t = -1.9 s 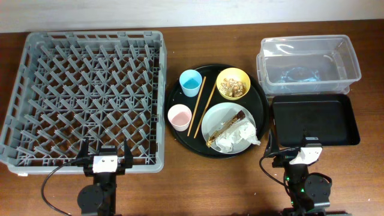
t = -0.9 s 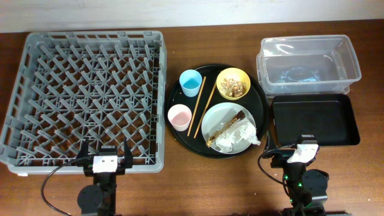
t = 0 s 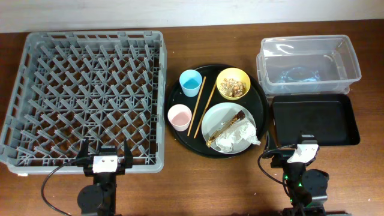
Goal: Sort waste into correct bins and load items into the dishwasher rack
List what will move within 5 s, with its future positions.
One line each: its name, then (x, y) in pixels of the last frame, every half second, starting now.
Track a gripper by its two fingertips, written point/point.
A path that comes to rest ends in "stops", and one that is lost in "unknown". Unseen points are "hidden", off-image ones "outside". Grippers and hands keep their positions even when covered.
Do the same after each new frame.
gold-brown wrapper: (226, 128) (226, 128) (226, 128) (226, 128) (226, 128) (226, 128) (227, 131) (225, 129) (281, 68) (291, 58) (291, 58)
crumpled white napkin: (238, 136) (238, 136) (238, 136) (238, 136) (238, 136) (238, 136) (238, 136) (236, 133) hidden (295, 73) (295, 72)
robot's left gripper: (89, 139)/(123, 138) (89, 139)/(123, 138) (85, 132)/(122, 132) (72, 96)/(113, 100) (91, 80)/(124, 86) (93, 82)/(125, 87) stops
robot's right gripper: (269, 131)/(299, 132) (270, 129)/(300, 129) (276, 124)/(311, 122) (275, 95)/(311, 88) (202, 108)/(224, 105) (220, 115)/(247, 124) (221, 121)/(242, 129) (229, 128)/(229, 128) (303, 42)/(304, 42) (289, 40)/(305, 53) (228, 54)/(243, 54)

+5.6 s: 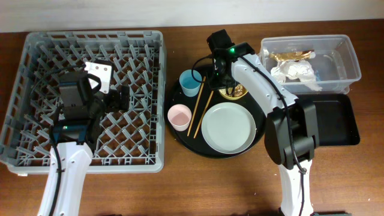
yellow bowl: (233, 84) (237, 87) (273, 84) (294, 102) (308, 103) (317, 101) (296, 91) (242, 78) (241, 85) stops
food scraps: (232, 88) (237, 92) (277, 87) (302, 108) (310, 122) stops
pink cup: (179, 117) (178, 115) (178, 115) (178, 115) (178, 115) (178, 115) (178, 115) (178, 115) (178, 115) (178, 115) (183, 110)
robot's left gripper: (93, 83)/(125, 87) (93, 83)/(125, 87) (93, 83)/(125, 87) (93, 83)/(125, 87) (93, 83)/(125, 87) (93, 83)/(125, 87) (93, 83)/(125, 87) (93, 83)/(125, 87) (93, 83)/(125, 87) (98, 80)/(129, 85) (112, 76)/(141, 81)
robot's right gripper: (215, 85)/(224, 84) (221, 92)/(221, 92) (258, 73)/(258, 73) (280, 97)/(280, 97) (316, 96)/(316, 96) (329, 93)/(329, 93) (316, 91)/(316, 91) (222, 75)/(222, 75) (224, 87)/(233, 86) (184, 98)/(195, 97) (190, 111)/(191, 111)

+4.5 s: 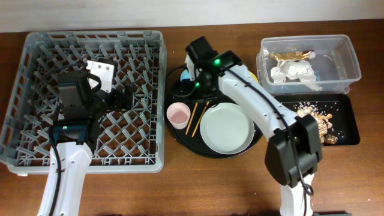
pink cup: (178, 115) (184, 110) (191, 75) (171, 76) (160, 79) (158, 79) (153, 76) (127, 54) (134, 113) (142, 128) (141, 132)
robot's left gripper: (100, 79)/(131, 85) (113, 75)/(142, 80) (148, 67)/(157, 62) (172, 91)/(168, 74) (168, 88)/(164, 71) (165, 88)/(161, 70) (163, 80)/(161, 73) (124, 60)/(129, 48) (123, 111)/(142, 109) (132, 127)/(149, 125) (126, 125)/(144, 123)
robot's right gripper: (183, 100)/(193, 99) (190, 111)/(191, 111) (214, 67)/(214, 67) (182, 74)/(182, 74) (176, 79)/(176, 79) (171, 80)/(171, 80) (177, 73)/(188, 70) (218, 72)/(233, 75) (222, 76)/(243, 78) stops

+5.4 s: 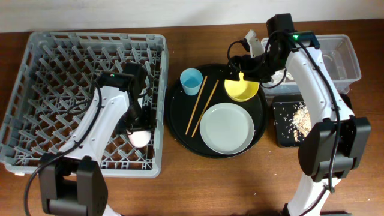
blue cup: (191, 82) (191, 82) (192, 81) (193, 80) (193, 80) (193, 80) (196, 74) (205, 51) (199, 36) (197, 33) (197, 61)
robot's left gripper: (129, 135)/(147, 133) (130, 121)/(155, 118) (134, 116)/(158, 113) (144, 58)/(172, 58) (177, 63)/(198, 67) (180, 71)/(194, 72) (143, 54)/(158, 50) (139, 56)/(159, 50) (177, 39)/(178, 33) (184, 39)/(183, 36) (179, 37)/(180, 34)
robot's right gripper: (222, 76)/(243, 78) (222, 77)/(243, 79) (223, 78)/(244, 79) (238, 58)/(261, 61) (247, 56)/(270, 60) (246, 55)/(269, 59) (204, 66)/(219, 68) (204, 77)/(204, 77) (205, 35)/(205, 35) (193, 32)/(194, 33) (190, 34)/(193, 36)

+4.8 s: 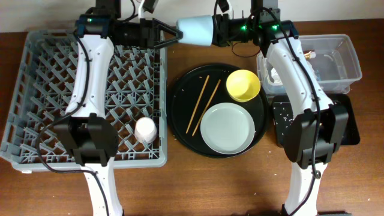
blue cup: (196, 31) (199, 106) (182, 119) (181, 120) (181, 120) (182, 118) (185, 113) (188, 110) (194, 79) (194, 36) (175, 41)
wooden chopstick: (197, 104) (206, 107) stops
robot's left gripper: (182, 37)/(182, 34) (174, 36)/(177, 33) (145, 52)/(162, 48) (142, 52)/(160, 49) (140, 54)/(158, 51) (140, 54)/(158, 51) (140, 55)/(158, 52) (140, 55)/(158, 52) (146, 53)/(163, 49) (173, 41)/(171, 33) (178, 42)/(177, 36)
robot's right gripper: (192, 33)/(195, 35) (192, 55)/(196, 57) (198, 104)/(209, 107) (181, 120)/(195, 123) (189, 121)/(201, 115) (186, 136)/(196, 126) (194, 111)/(205, 103) (192, 100)/(203, 101) (193, 96)/(193, 96) (185, 42)/(185, 42) (179, 45)/(179, 44)

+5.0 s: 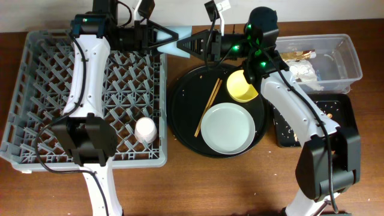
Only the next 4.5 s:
yellow bowl: (244, 86) (244, 86) (244, 86) (244, 86) (244, 86) (244, 86) (220, 64) (165, 38) (117, 33) (128, 41)
blue cup: (175, 41) (149, 66) (143, 95) (147, 98) stops
robot's left gripper: (178, 42)/(177, 36) (141, 65)/(156, 62) (133, 89)/(152, 92) (133, 92)/(159, 94) (204, 41)/(230, 49) (224, 74)/(242, 80) (230, 86)/(230, 86) (121, 36)/(121, 36) (124, 38)/(124, 38) (121, 39)/(121, 39)
robot's right gripper: (179, 45)/(179, 44) (207, 58)/(220, 67) (215, 65)/(235, 72) (218, 69)/(239, 76) (308, 54)/(336, 72) (310, 62)/(338, 80) stops

